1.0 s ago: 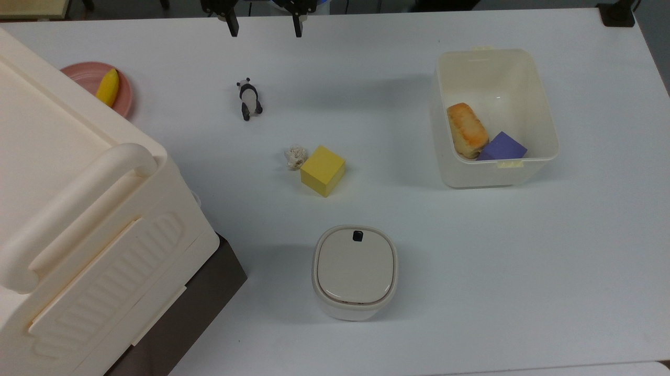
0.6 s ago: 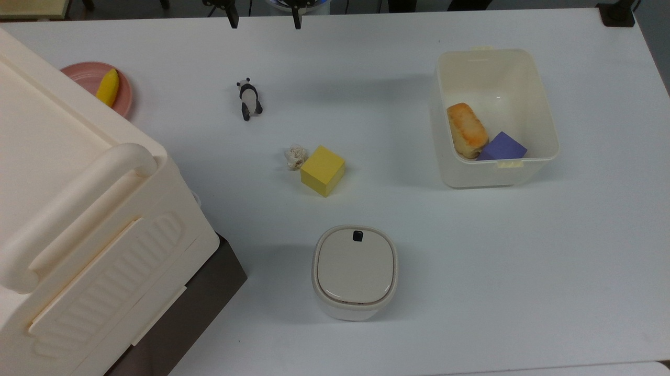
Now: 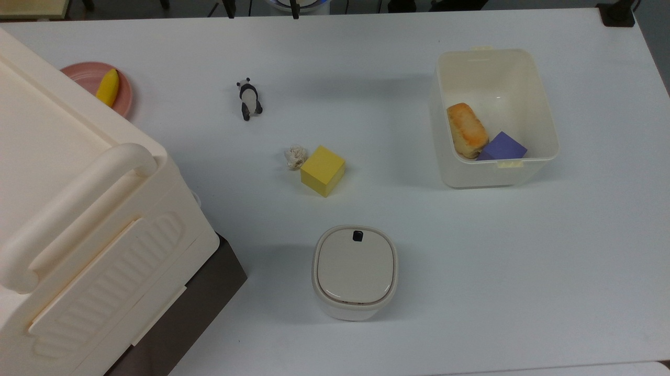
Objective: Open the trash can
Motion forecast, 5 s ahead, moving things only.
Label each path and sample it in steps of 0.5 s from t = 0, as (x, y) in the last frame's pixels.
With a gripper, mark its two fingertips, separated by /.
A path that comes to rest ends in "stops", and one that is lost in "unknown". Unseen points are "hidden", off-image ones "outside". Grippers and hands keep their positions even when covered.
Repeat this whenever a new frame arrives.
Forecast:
gripper: (238, 18)/(295, 19) (237, 19)/(294, 19) (248, 27)/(288, 28) (268, 55)/(271, 55) (334, 128)/(339, 128) (347, 158)/(352, 157) (343, 204)/(348, 204) (345, 214)/(350, 214) (346, 232)/(351, 232) (356, 238)/(360, 237) (356, 240)/(360, 239)

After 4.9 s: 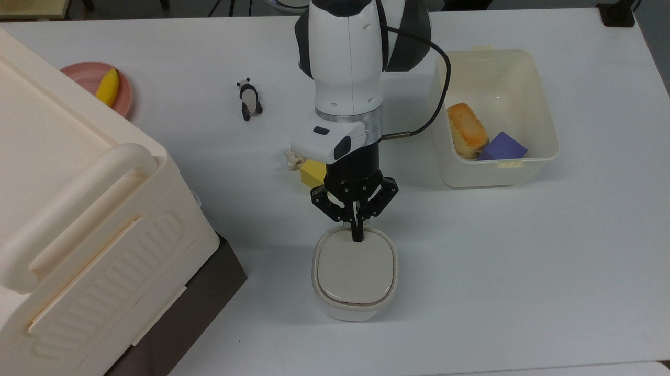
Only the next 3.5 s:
gripper: (356, 240)/(360, 239) (358, 241)/(363, 240) (348, 148)/(375, 145) (272, 79)/(327, 81) (251, 58)/(307, 60) (248, 66)/(306, 70) (233, 64)/(290, 70) (234, 62)/(291, 67)

